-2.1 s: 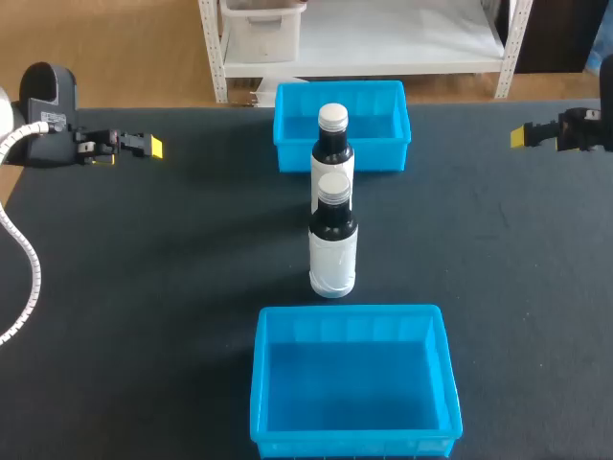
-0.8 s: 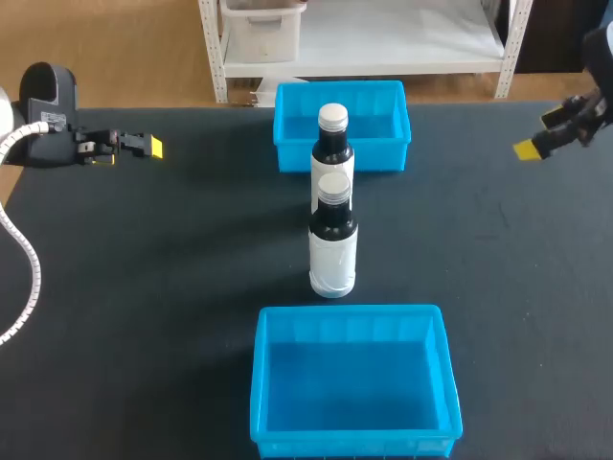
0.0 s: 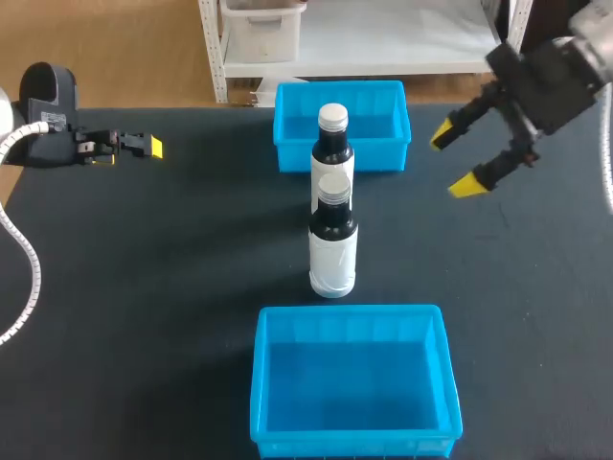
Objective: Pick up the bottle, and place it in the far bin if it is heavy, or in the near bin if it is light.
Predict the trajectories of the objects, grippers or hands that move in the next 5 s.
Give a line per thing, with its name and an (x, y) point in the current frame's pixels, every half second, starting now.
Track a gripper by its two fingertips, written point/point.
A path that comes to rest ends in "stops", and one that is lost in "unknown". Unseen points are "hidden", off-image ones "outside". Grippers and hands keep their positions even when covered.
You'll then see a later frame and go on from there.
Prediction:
dark bottle with white label and cap: (333, 240) (333, 240) (333, 240) (333, 240) (333, 240) (333, 240) (335, 235) (340, 226) (364, 203) (393, 177) (431, 159)
robot's right gripper: (453, 190)/(436, 147) (400, 225)/(392, 181) (369, 227)/(363, 183) (347, 228)/(343, 185) (328, 232)/(324, 190) (323, 227)/(321, 194) (322, 221)/(320, 201) (327, 211)/(326, 191) (345, 179)/(344, 158) (378, 152)/(378, 133) (421, 131)/(421, 112)

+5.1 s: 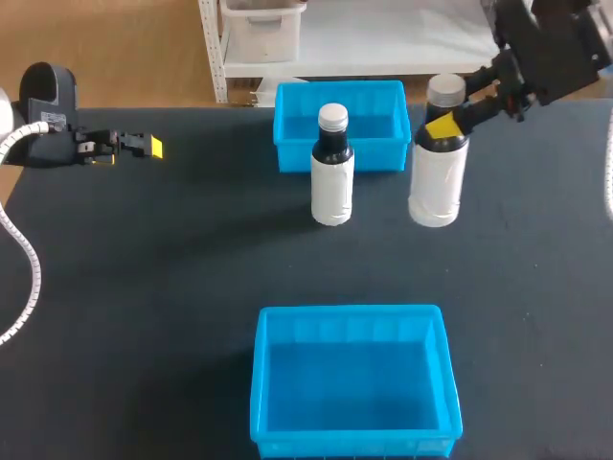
dark bottle with white label and cap: (440, 155) (474, 143) (502, 117) (494, 80) (452, 62) (405, 52) (366, 53) (340, 63) (323, 76) (311, 86) (310, 93)
robot's right gripper: (430, 130)/(429, 111) (466, 118)/(466, 100) (500, 90)/(501, 73) (488, 53)/(489, 36) (445, 35)/(447, 21) (390, 24)/(395, 10) (351, 27)/(357, 14) (320, 40)/(327, 27) (303, 55)/(309, 42) (295, 65)/(301, 50) (295, 72)/(302, 58)

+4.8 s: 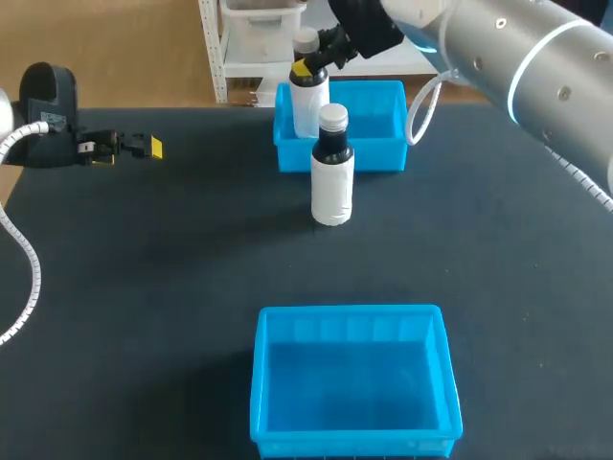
robot's right gripper: (295, 70)/(302, 55) (296, 75)/(303, 61) (296, 78)/(303, 63) (300, 82)/(316, 52) (359, 79)/(370, 54) (408, 97)/(410, 72) (422, 125)/(414, 94) (397, 146)/(391, 112) (368, 152)/(366, 114) (347, 150)/(346, 115) (328, 153)/(328, 120)

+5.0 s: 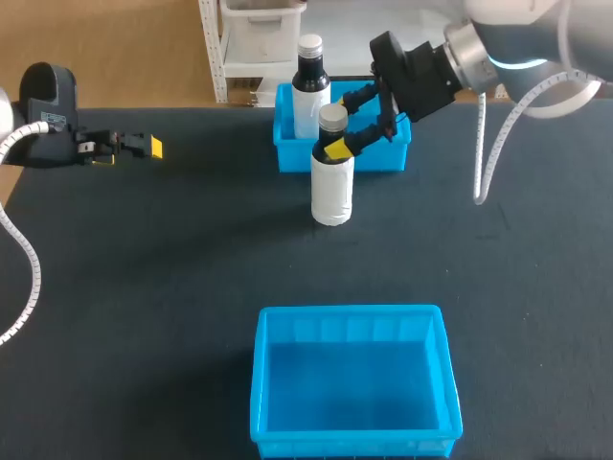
dark bottle with white label and cap: (332, 169) (332, 169) (333, 167) (355, 149) (392, 119) (443, 103) (467, 126) (452, 178) (409, 249) (373, 299) (344, 319)
robot's right gripper: (328, 153)/(328, 120) (325, 154)/(325, 126) (324, 148)/(324, 133) (331, 127)/(331, 111) (369, 93)/(369, 76) (433, 76)/(433, 60) (473, 86)/(473, 69) (445, 142)/(442, 121) (400, 229)/(397, 199) (355, 293)/(351, 258) (319, 309)/(313, 277)

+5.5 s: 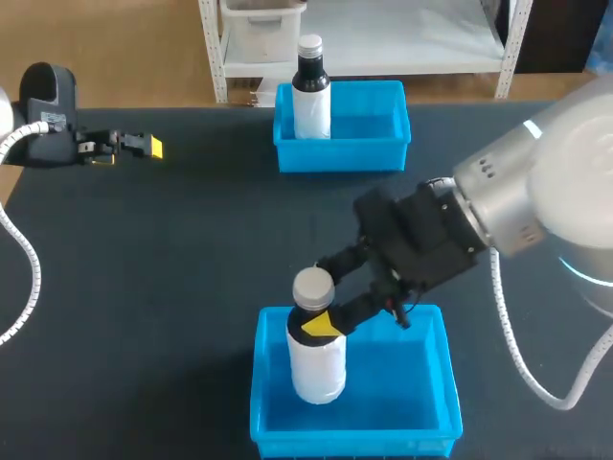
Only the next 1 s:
robot's right gripper: (306, 326)/(300, 296) (304, 334)/(298, 305) (305, 342)/(296, 302)

